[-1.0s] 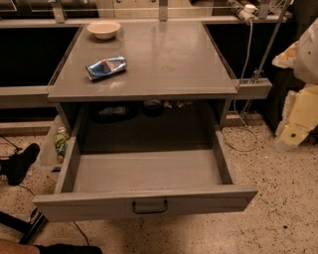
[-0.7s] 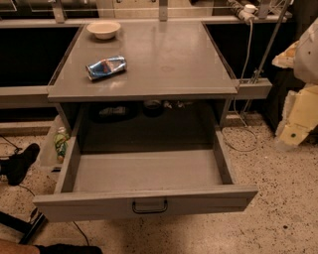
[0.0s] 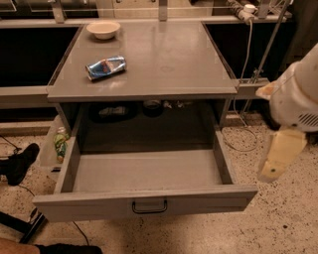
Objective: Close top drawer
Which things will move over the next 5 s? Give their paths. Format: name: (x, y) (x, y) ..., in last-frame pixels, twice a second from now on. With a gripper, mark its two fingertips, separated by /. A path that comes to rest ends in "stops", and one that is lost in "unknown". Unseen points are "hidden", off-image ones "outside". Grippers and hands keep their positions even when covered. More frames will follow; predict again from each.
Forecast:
grey top drawer with black handle: (148, 161) (148, 161) (148, 161) (148, 161) (148, 161) (148, 161) (148, 161) (147, 160) (147, 159) (146, 145) (146, 128)
robot gripper with yellow fingers: (256, 93)/(265, 179) (249, 125)/(258, 207) (251, 133)/(260, 216) (246, 157)/(254, 239) (234, 175)/(244, 252) (225, 182)/(244, 252) (216, 191)/(240, 252) (210, 198)/(234, 252) (205, 202)/(228, 252) (197, 185)/(214, 244) (184, 160)/(197, 215)

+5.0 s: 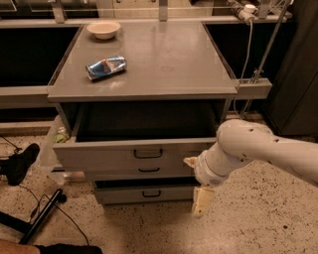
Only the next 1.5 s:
grey top drawer with black handle: (146, 128) (146, 128) (146, 125) (146, 117)
robot gripper with yellow fingers: (184, 160)/(197, 215) (181, 156)/(193, 210) (180, 152)/(190, 198) (183, 138)/(186, 184)

